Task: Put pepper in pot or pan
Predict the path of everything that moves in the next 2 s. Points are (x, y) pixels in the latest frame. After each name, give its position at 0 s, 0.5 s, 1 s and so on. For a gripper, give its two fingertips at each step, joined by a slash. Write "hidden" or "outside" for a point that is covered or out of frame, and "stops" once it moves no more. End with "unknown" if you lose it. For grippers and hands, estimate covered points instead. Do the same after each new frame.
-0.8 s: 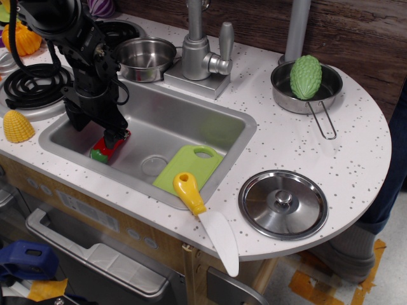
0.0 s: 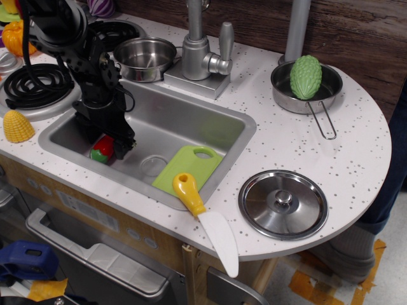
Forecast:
red toy chili pepper: (108, 145) (112, 148) (103, 123) (105, 89) (116, 54)
small steel pot: (145, 59) (145, 59) (145, 59) (148, 57) (152, 53)
black robot gripper: (91, 141)/(121, 158) (100, 148)/(122, 160) (93, 123)/(113, 133) (95, 89)/(116, 99) (107, 54)/(126, 64)

